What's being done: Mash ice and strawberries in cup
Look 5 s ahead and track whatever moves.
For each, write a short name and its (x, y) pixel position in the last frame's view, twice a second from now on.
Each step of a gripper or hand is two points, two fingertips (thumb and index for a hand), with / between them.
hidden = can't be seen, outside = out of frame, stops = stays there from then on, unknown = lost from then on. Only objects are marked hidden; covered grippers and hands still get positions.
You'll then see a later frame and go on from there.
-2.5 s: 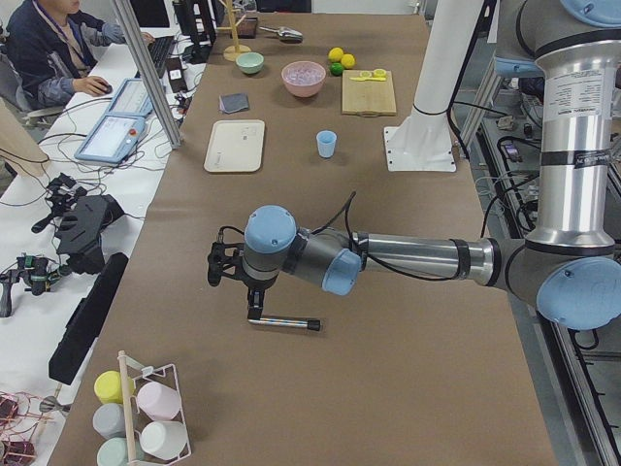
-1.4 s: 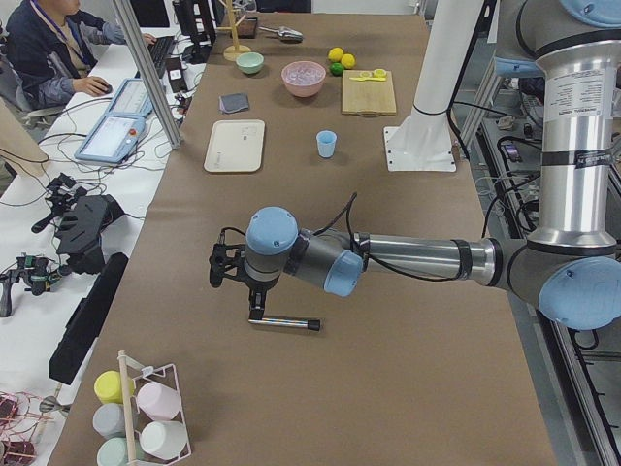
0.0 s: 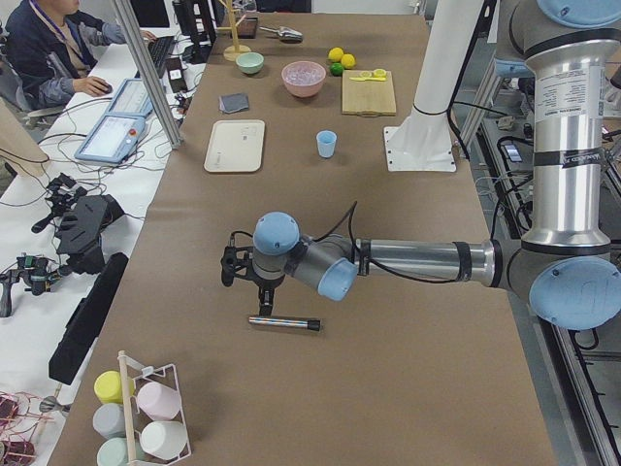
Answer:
red strawberry: hidden (257, 272) (257, 272) (257, 272) (257, 272) (257, 272) (257, 272) (256, 254) (255, 228) (258, 200) (285, 164)
robot's left gripper: (265, 313)/(267, 280) (279, 339)/(282, 307) (268, 313)/(271, 284) (262, 282)/(265, 256) (253, 272)/(258, 250) (250, 276)/(256, 254) (249, 281)/(256, 261) (252, 278)/(255, 269) (252, 267)/(254, 259) (250, 202)/(252, 194) (276, 157)/(276, 151)

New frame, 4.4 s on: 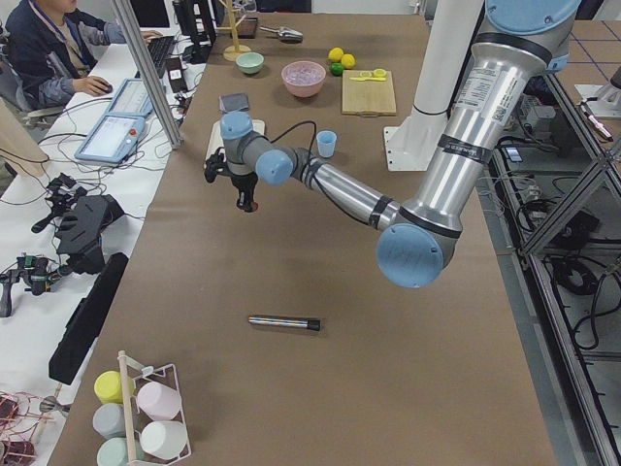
red strawberry: (253, 206) (280, 170) (306, 136) hidden hidden hidden hidden hidden hidden hidden hidden
robot's left gripper: (248, 212)/(250, 205) (270, 163)/(270, 156) (304, 141)/(303, 135) (325, 140)/(325, 135) (328, 141)/(327, 132) (319, 146)/(318, 130) (296, 171)/(297, 154) (272, 207)/(278, 189) (244, 255)/(253, 234) (219, 299)/(231, 275) (229, 319)/(239, 292)

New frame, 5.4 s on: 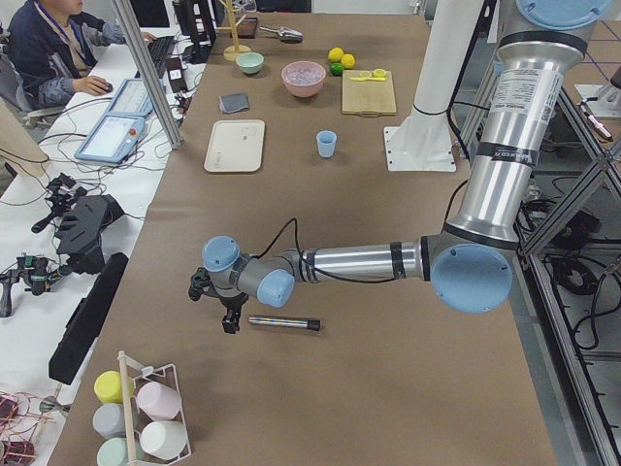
steel muddler with black tip: (284, 322) (284, 322) (284, 322) (284, 322) (284, 322) (278, 309) (264, 266) (268, 226) (273, 186) (278, 150) (287, 132)
hand on the left: (104, 82)/(111, 87) (104, 82)/(111, 87) (104, 82)/(111, 87) (104, 82)/(111, 87) (104, 82)/(111, 87) (104, 82)/(111, 87) (104, 82)/(111, 87) (104, 82)/(111, 87) (104, 82)/(111, 87) (104, 80)/(110, 85) (102, 70)/(109, 74)
robot's left gripper: (236, 329)/(245, 301) (242, 329)/(250, 302) (248, 330)/(255, 305) (251, 328)/(256, 312) (253, 324)/(255, 316) (248, 314)/(251, 305) (230, 271)/(231, 263) (222, 214)/(222, 207) (238, 180)/(235, 175) (253, 150)/(251, 145) (257, 126)/(256, 120)

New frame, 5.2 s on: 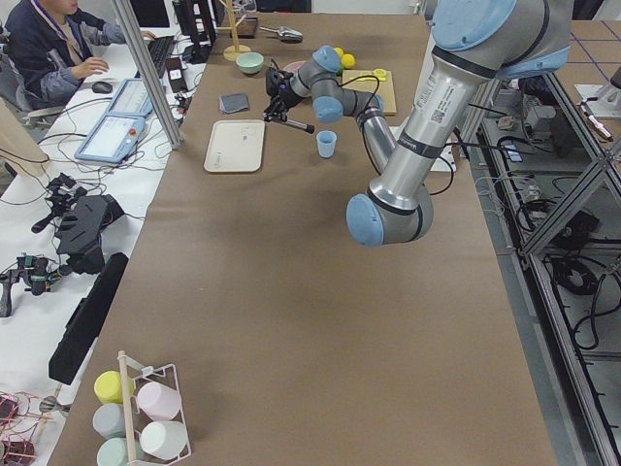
steel muddler with black tip: (291, 123) (294, 118) (298, 112) (301, 107) (309, 114) (316, 121) (317, 122) (318, 123) (317, 125) (315, 126) (312, 128)
hand on the left: (101, 65)/(109, 68) (102, 70)/(109, 74) (103, 76)/(110, 81) (104, 81)/(111, 87) stops
robot's left gripper: (265, 122)/(265, 115) (266, 110)/(267, 103) (277, 107)/(277, 100) (281, 96)/(282, 89) (292, 102)/(293, 95) (302, 107)/(303, 102) (305, 114)/(306, 108) (305, 114)/(306, 108) (301, 101)/(302, 95) (301, 109)/(302, 104) (301, 116)/(302, 110)

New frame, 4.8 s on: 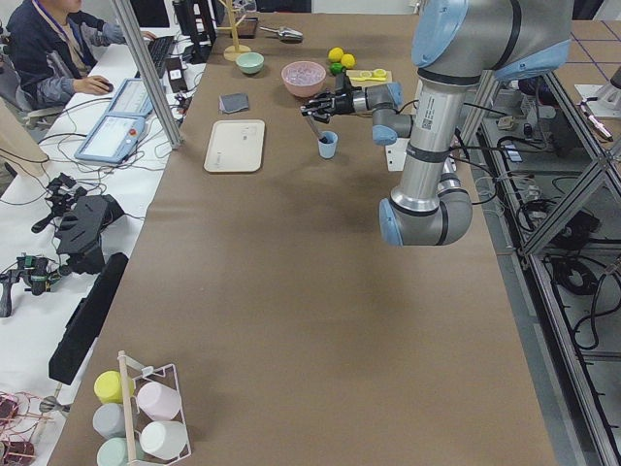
steel muddler with black tip: (314, 127) (307, 130) (300, 134) (292, 148) (280, 197) (267, 245) (267, 281) (278, 303) (290, 325) (289, 322) (288, 318)
robot's left gripper: (301, 115)/(301, 109) (301, 110)/(302, 104) (289, 102)/(290, 96) (266, 139)/(266, 132) (243, 188)/(243, 181) (230, 253)/(230, 245) (233, 299)/(235, 291) (249, 323)/(251, 314) (258, 331)/(260, 323) (256, 327)/(258, 318) (256, 322)/(257, 313)

